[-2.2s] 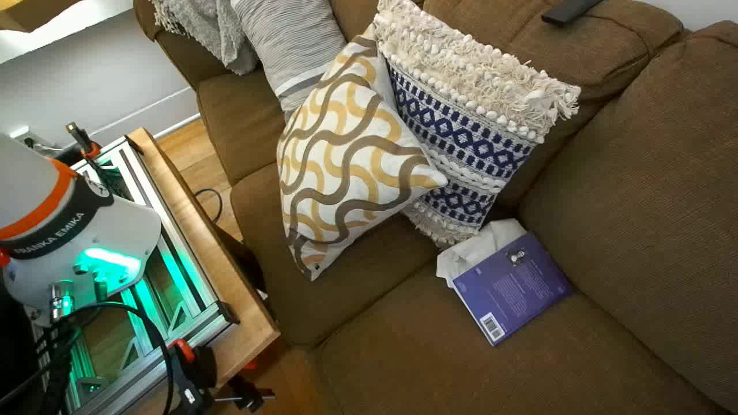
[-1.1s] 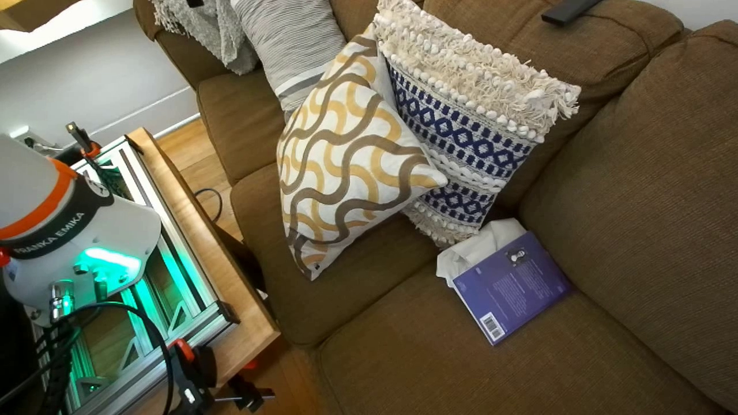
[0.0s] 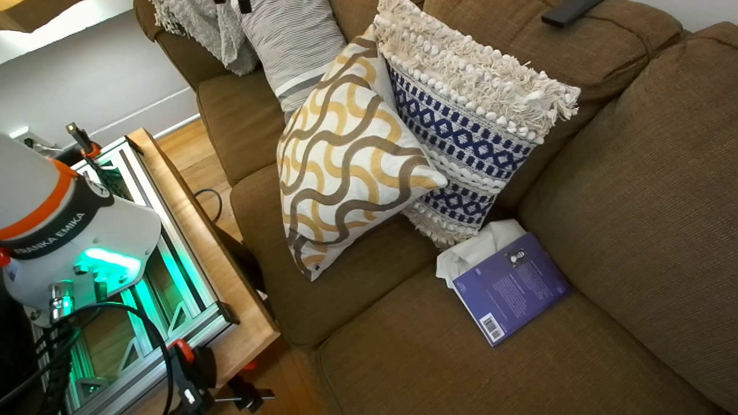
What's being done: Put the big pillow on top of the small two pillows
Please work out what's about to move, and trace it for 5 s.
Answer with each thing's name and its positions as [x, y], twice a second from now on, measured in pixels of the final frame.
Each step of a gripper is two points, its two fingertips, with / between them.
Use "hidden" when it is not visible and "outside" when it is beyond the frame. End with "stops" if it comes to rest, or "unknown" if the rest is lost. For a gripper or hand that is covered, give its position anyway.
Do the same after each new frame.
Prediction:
big gray striped pillow: [295, 39] [295, 39] [295, 39] [295, 39] [295, 39] [295, 39] [295, 40] [296, 42] [296, 38] [295, 31] [294, 23]
black robot gripper: [219, 2]/[246, 12] [274, 10]/[308, 11] [280, 15]/[314, 14] [279, 13]/[313, 11] [279, 19]/[312, 16] [280, 27]/[312, 23] [282, 34]/[310, 29] [288, 37]/[304, 34] [289, 31]/[299, 29] [287, 18]/[295, 16] [285, 5]/[292, 3]

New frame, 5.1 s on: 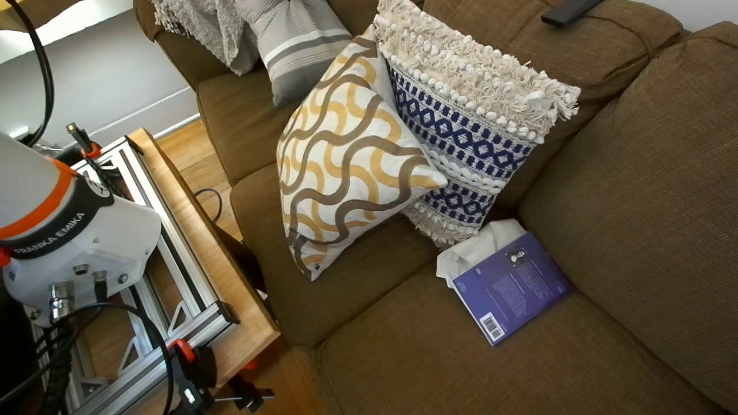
big gray striped pillow: [294, 21] [306, 3] hidden hidden hidden hidden hidden hidden [344, 1] [390, 13] [412, 43]

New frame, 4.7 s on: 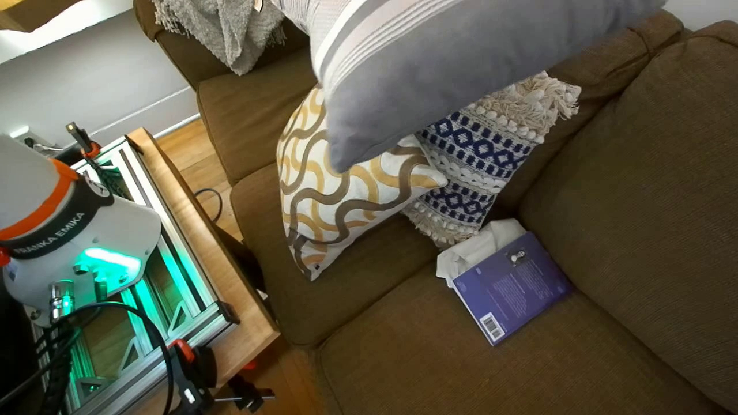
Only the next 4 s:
big gray striped pillow: [427, 23] [398, 61] [385, 78] [386, 73] [404, 59] [433, 61] [438, 79] [439, 77] [439, 83]
black robot gripper: outside [366, 21]/[375, 15] [365, 20]/[375, 15] [364, 18]/[374, 13] outside outside [400, 38]/[411, 31] outside outside

